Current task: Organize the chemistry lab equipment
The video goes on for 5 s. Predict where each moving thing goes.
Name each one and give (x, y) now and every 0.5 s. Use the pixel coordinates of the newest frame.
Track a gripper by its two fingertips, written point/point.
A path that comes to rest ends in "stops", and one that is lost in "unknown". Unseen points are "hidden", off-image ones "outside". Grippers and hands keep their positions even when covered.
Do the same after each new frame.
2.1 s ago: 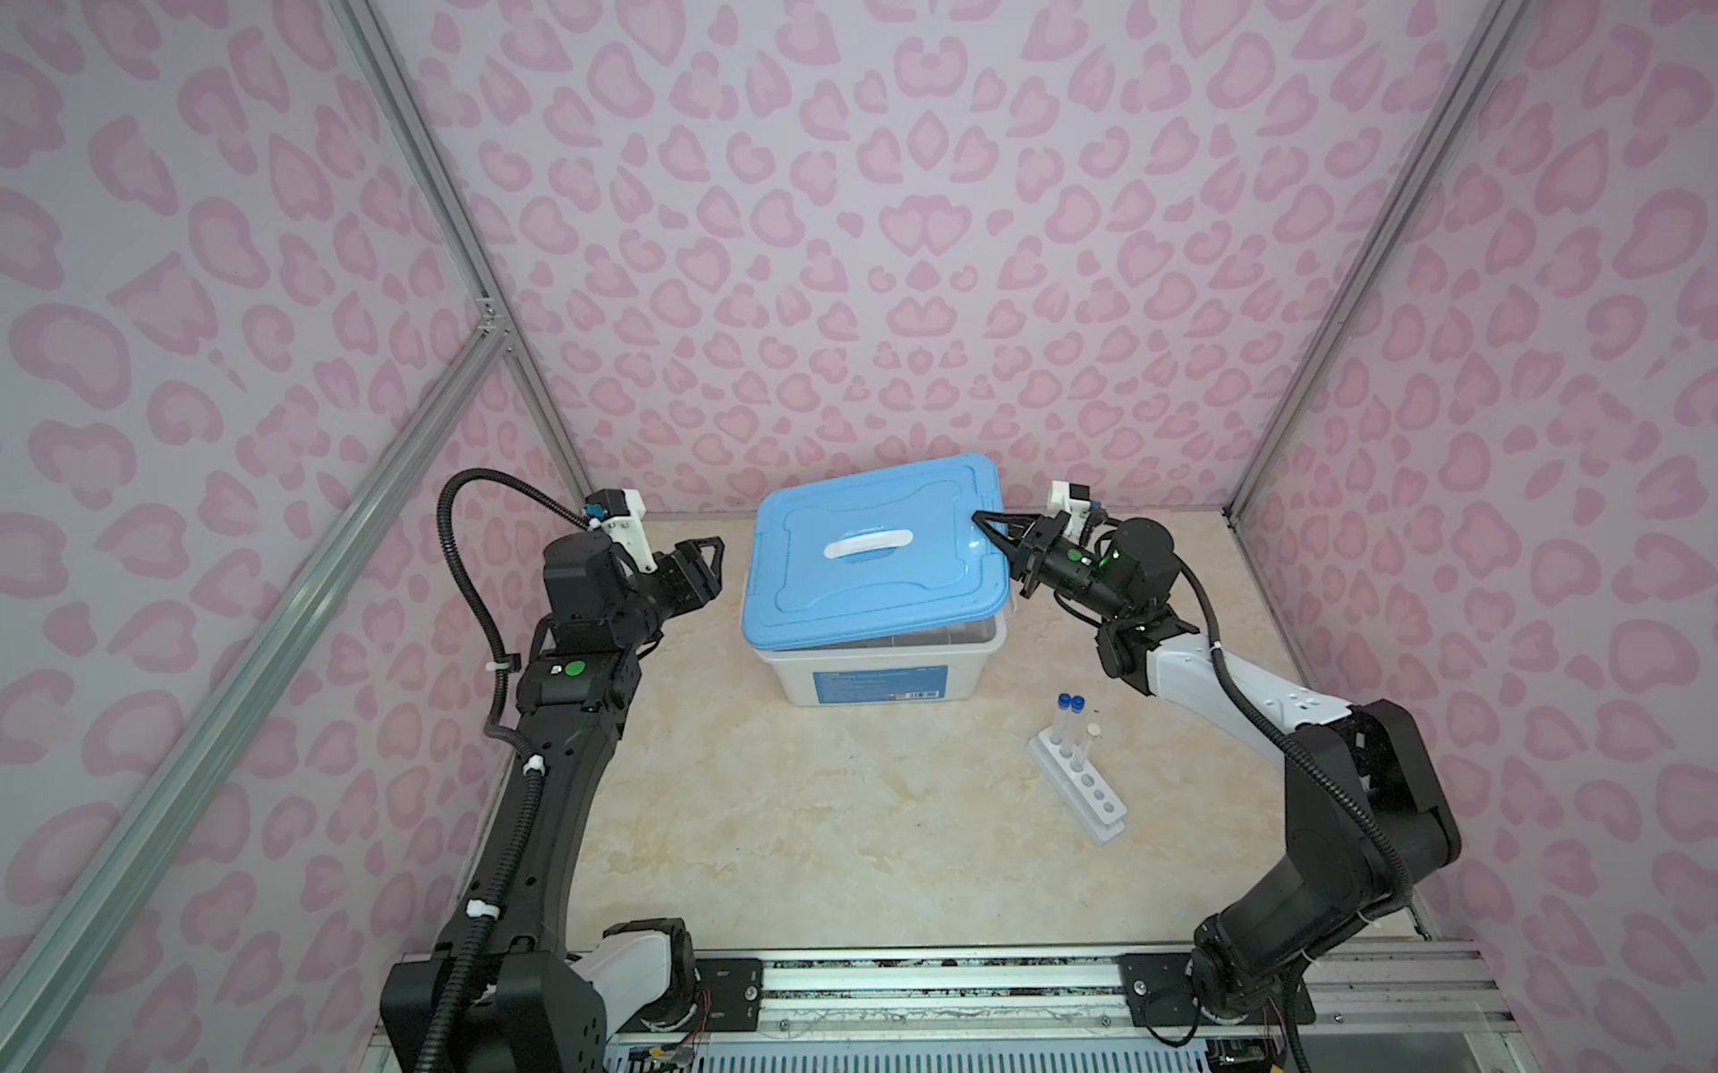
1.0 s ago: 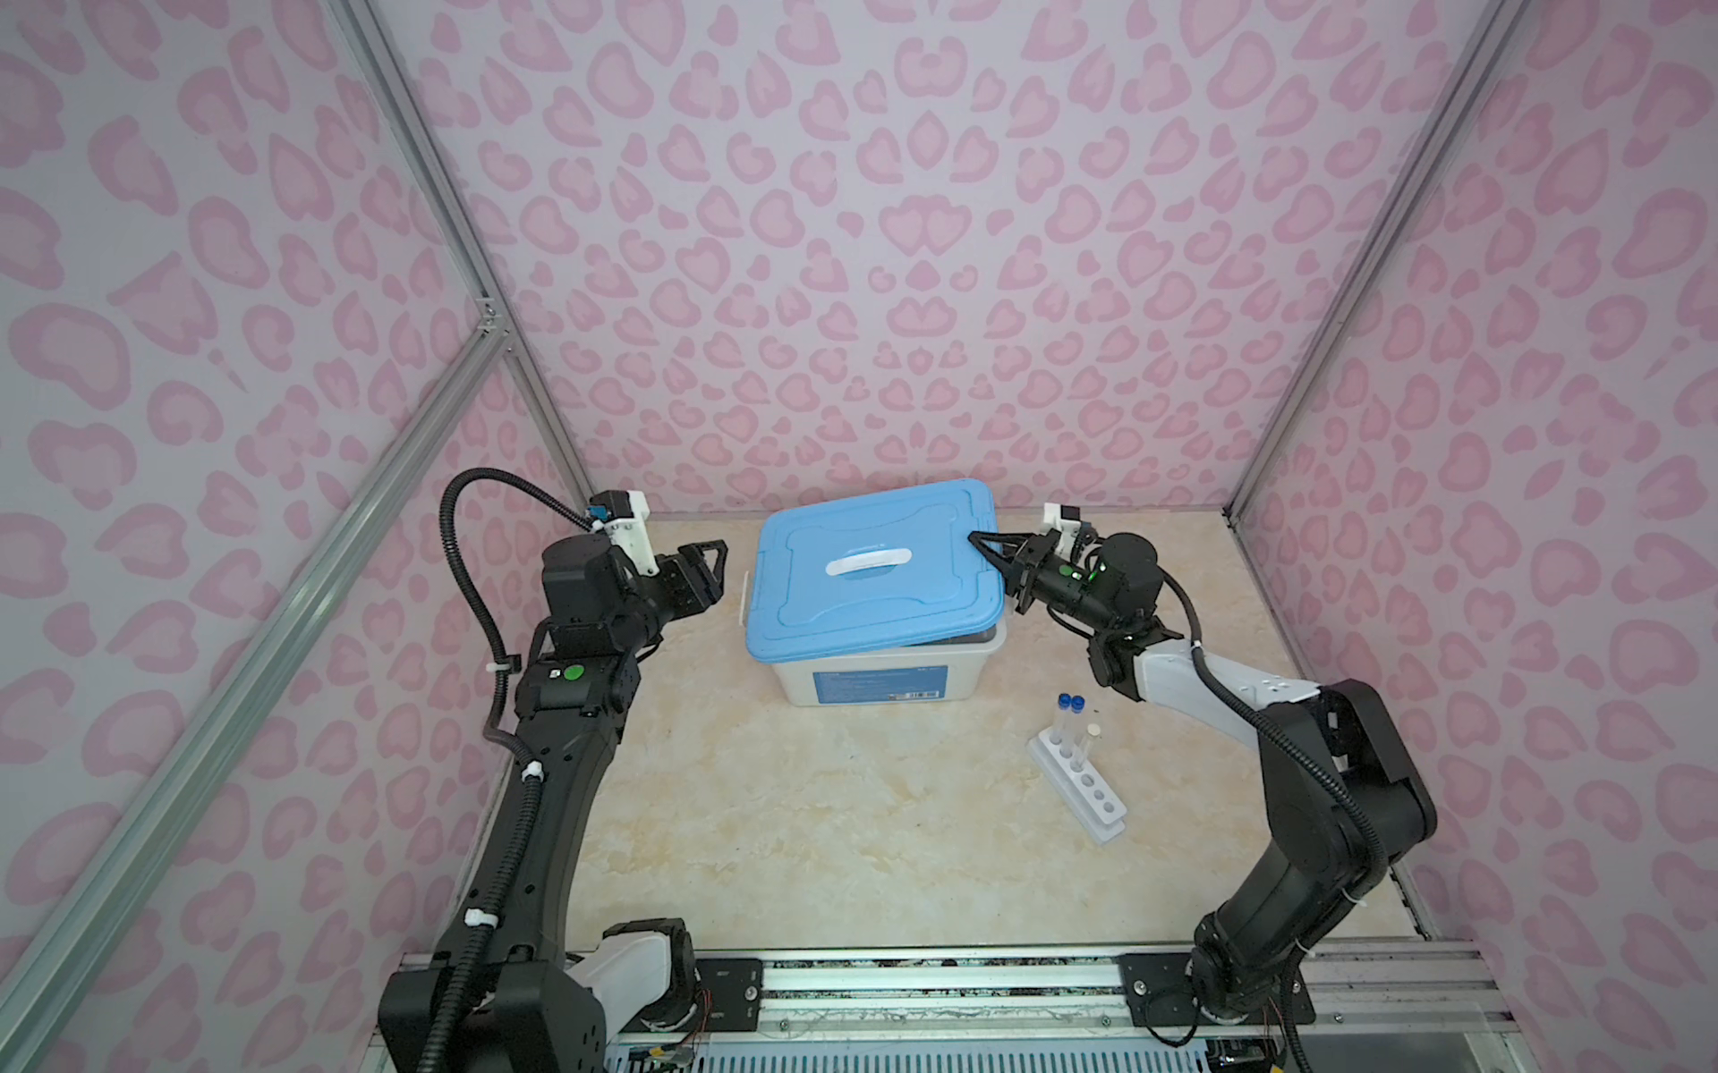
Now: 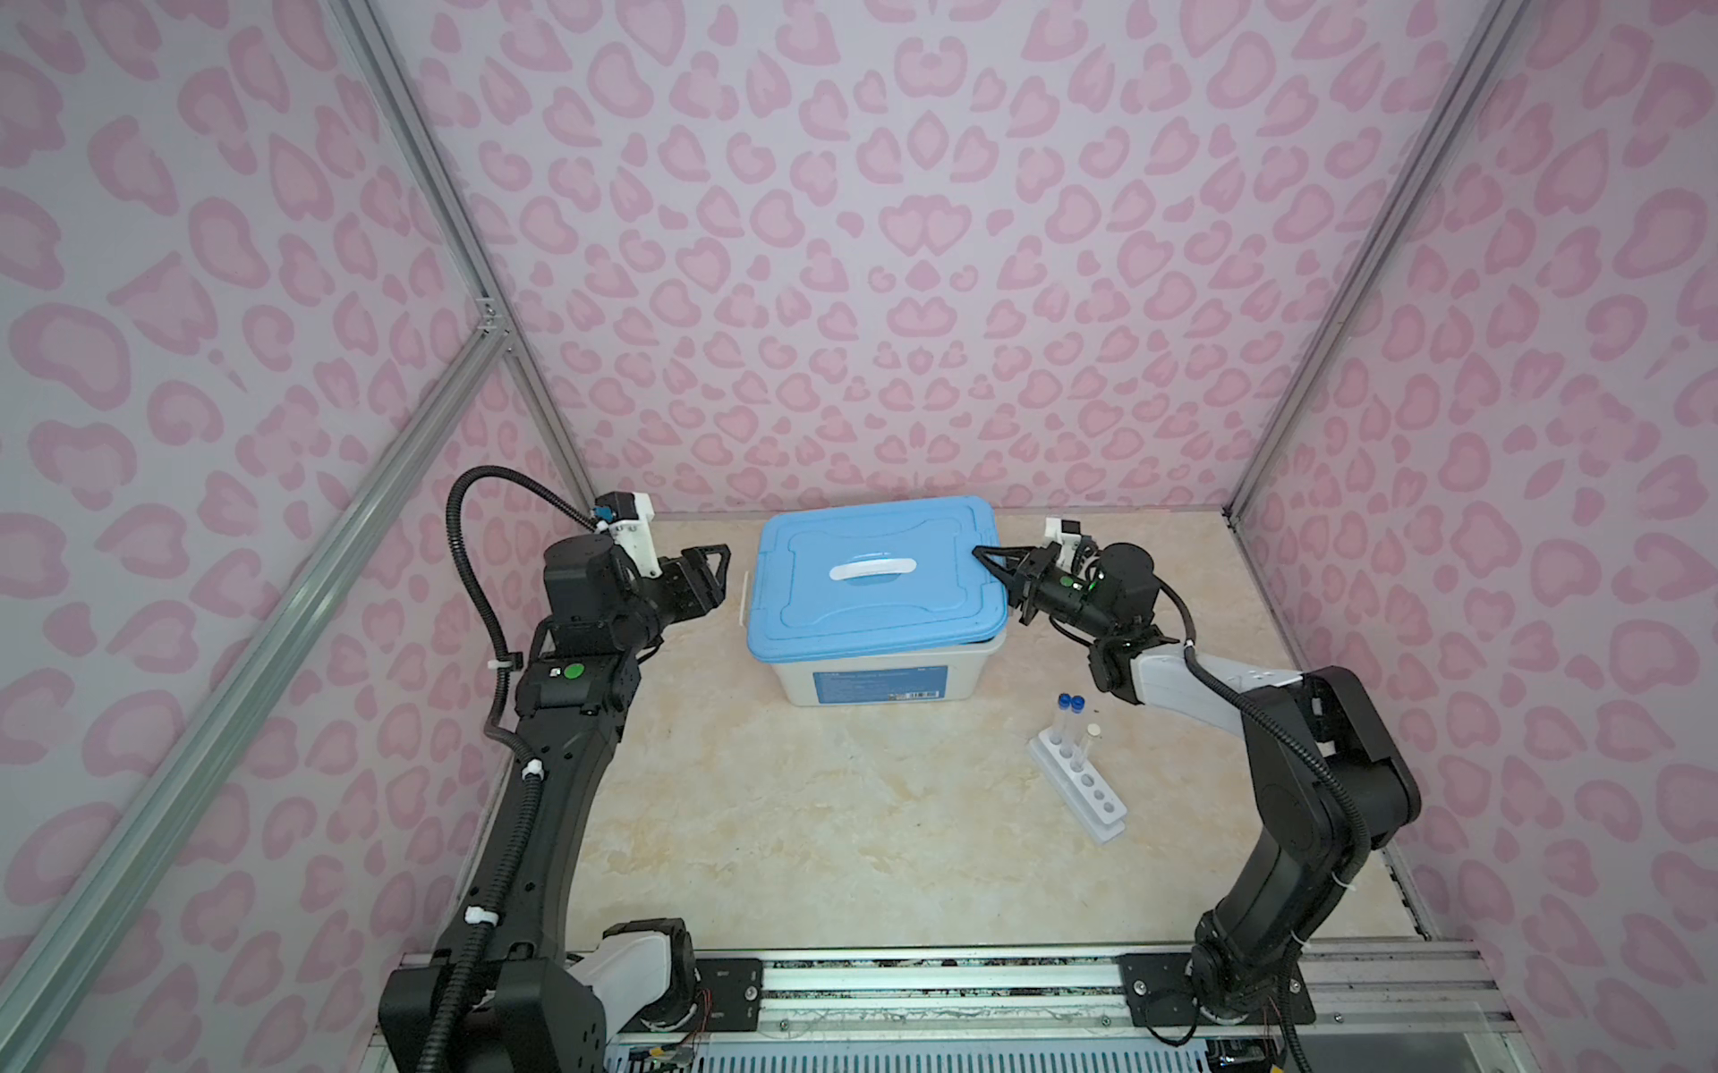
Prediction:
robot's left gripper: (686, 561)/(726, 550) (686, 563)/(727, 552) (685, 563)/(726, 552) (682, 561)/(725, 550) (681, 561)/(724, 551) (682, 562)/(725, 552) (682, 561)/(725, 552) (682, 562)/(726, 553) (697, 559)/(743, 553) (777, 560)/(825, 570) (835, 569)/(880, 584)
robot's right gripper: (977, 550)/(976, 553) (979, 553)/(979, 556) (982, 553)/(982, 557) (990, 547)/(990, 558) (999, 548)/(1001, 564) (1003, 556)/(1006, 571) (1005, 559)/(1008, 573) (1005, 573)/(1009, 584) (1006, 568)/(1012, 580) (1037, 537)/(1053, 552) (1029, 567)/(1057, 585)

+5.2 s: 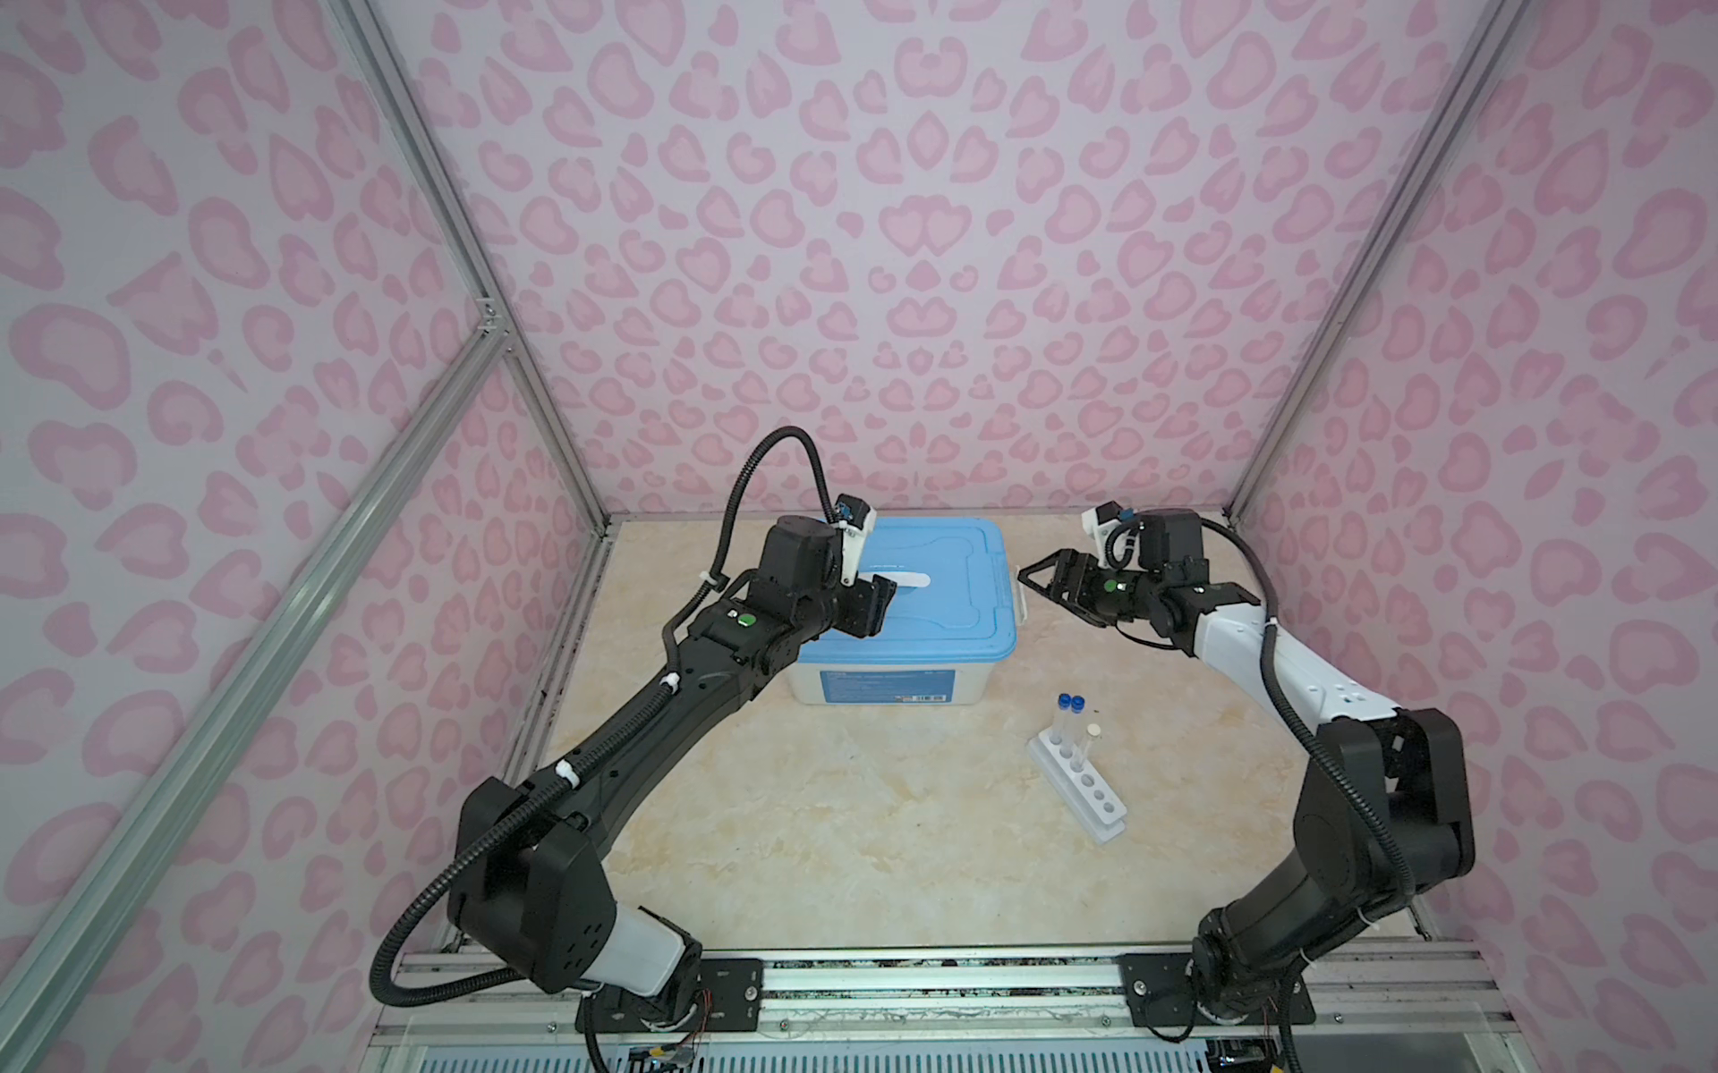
robot's left gripper: (849, 571)/(893, 586) (871, 572)/(913, 589) (885, 567)/(926, 586) stops
robot's right gripper: (1021, 575)/(1049, 592) (1000, 580)/(1029, 596) (990, 582)/(1017, 598) (990, 589)/(1011, 601) (993, 589)/(1010, 599) (993, 589)/(1009, 596) stops

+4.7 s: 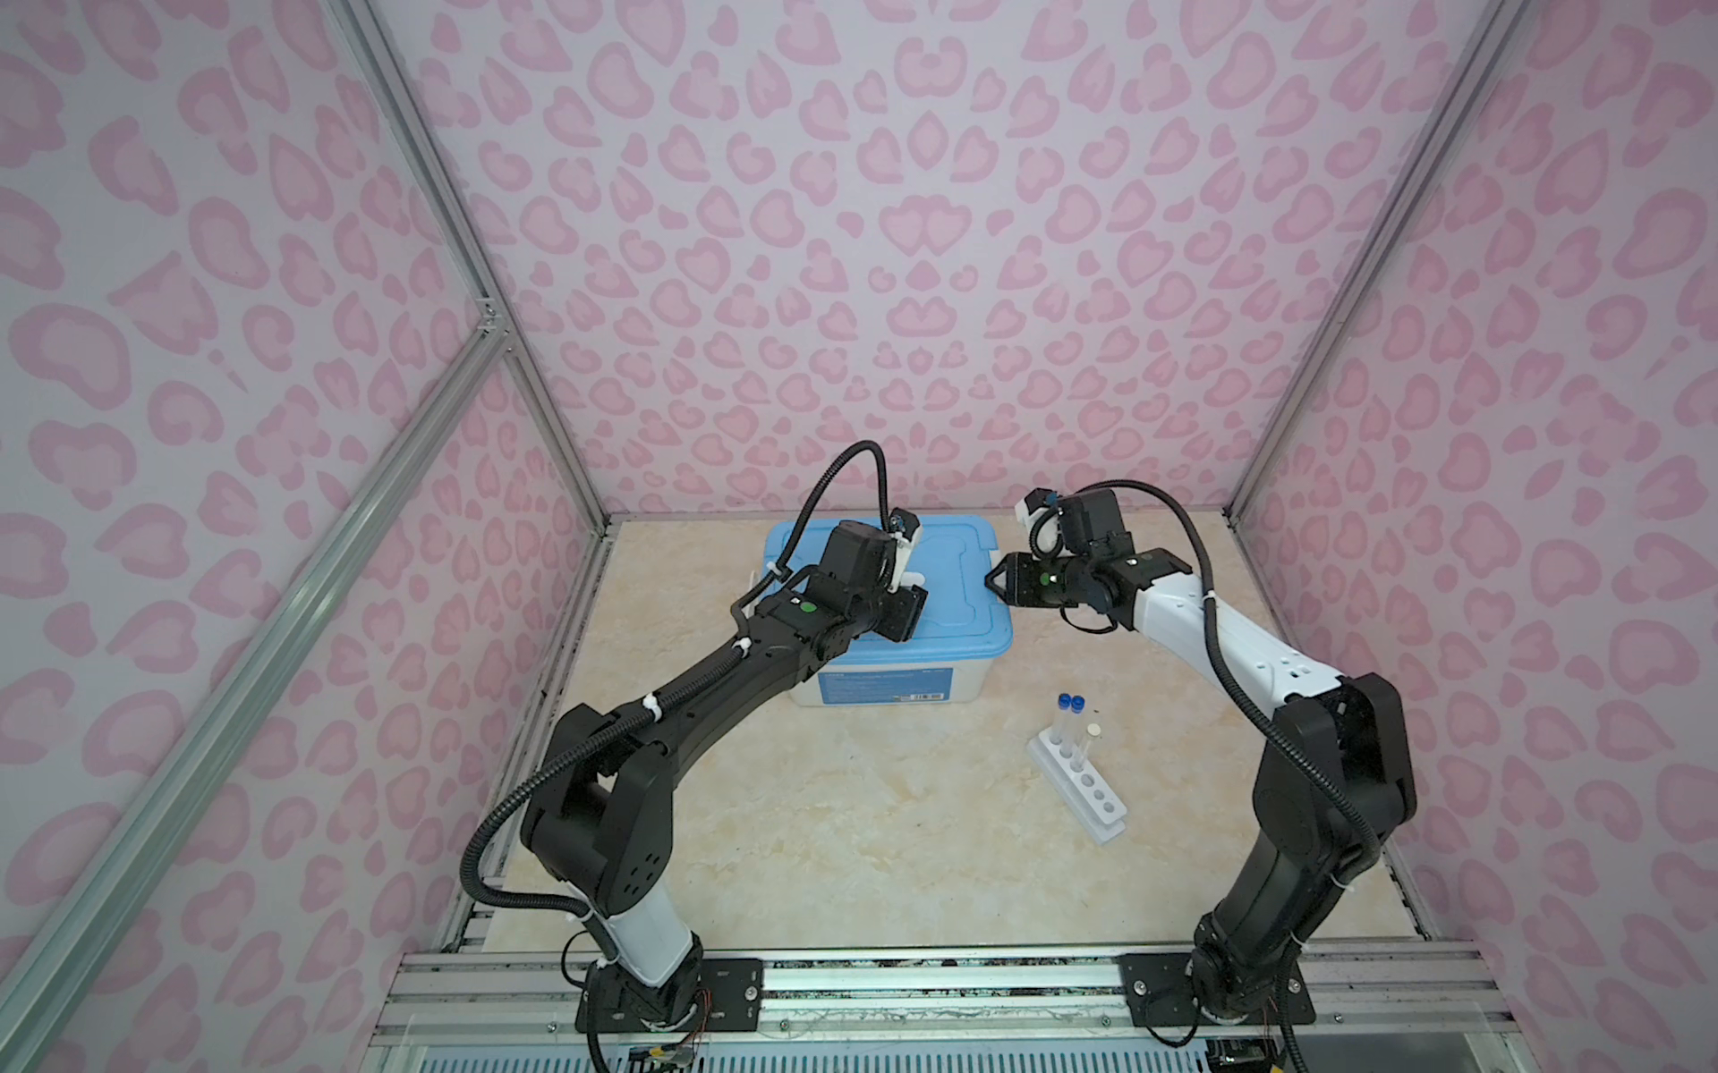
robot's left gripper: (886, 580)/(925, 599) (887, 580)/(926, 599) (886, 577)/(926, 596) (880, 562)/(922, 581) (803, 557)/(849, 564) (737, 568)/(778, 558) (720, 574)/(753, 556) (729, 583)/(760, 561) (736, 592)/(769, 567) (753, 602)/(784, 579) (759, 606)/(783, 589)
robot's right gripper: (987, 585)/(1006, 586) (990, 583)/(1009, 584) (992, 578)/(1012, 577) (966, 552)/(986, 548) (894, 561)/(914, 553) (847, 578)/(867, 566) (832, 593)/(852, 579) stops

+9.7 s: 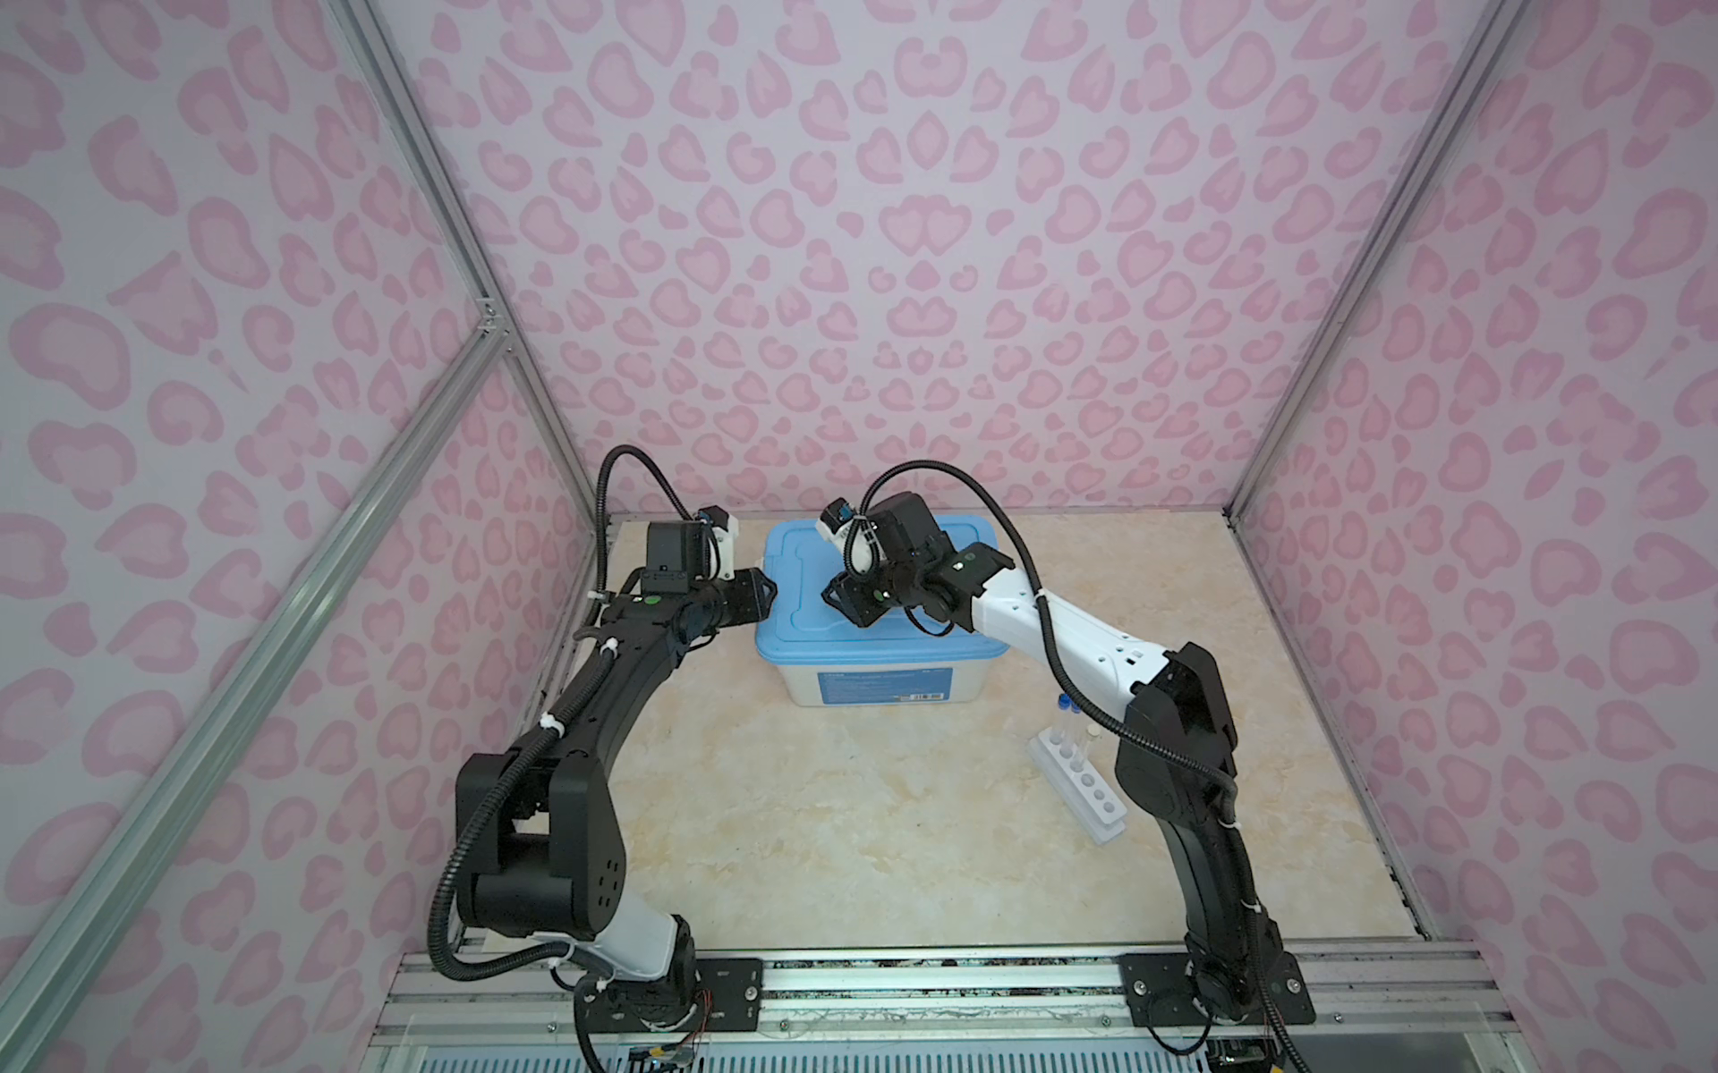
robot's left gripper: (754, 593)/(778, 590) (757, 591)/(780, 588) (759, 590)/(782, 588) (761, 589)/(784, 587) (753, 557)/(791, 556) (675, 544)/(746, 539) (601, 619)/(673, 590) (602, 695)/(669, 662) (633, 674)/(700, 655) stops
robot's right gripper: (825, 600)/(844, 586) (824, 601)/(843, 586) (824, 601)/(843, 586) (825, 601)/(844, 586) (829, 595)/(848, 582) (940, 541)/(987, 518) (1155, 606)/(1234, 613) (1169, 668)/(1240, 688) (1145, 666)/(1214, 678) (1149, 643)/(1218, 657) (1148, 647)/(1217, 661)

